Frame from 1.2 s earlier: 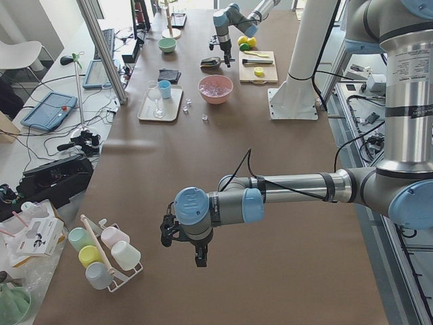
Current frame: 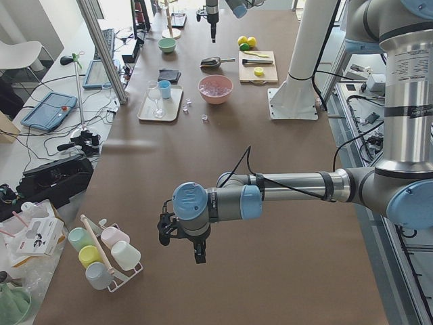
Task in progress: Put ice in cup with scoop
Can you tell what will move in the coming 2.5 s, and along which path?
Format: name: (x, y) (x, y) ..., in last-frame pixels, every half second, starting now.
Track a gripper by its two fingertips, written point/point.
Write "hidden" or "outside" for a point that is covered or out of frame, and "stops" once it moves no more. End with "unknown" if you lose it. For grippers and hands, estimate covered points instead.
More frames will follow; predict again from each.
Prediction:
robot's right gripper: (214, 45)/(215, 37) (215, 28)/(215, 21) (219, 10)/(220, 3) (223, 5)/outside stops

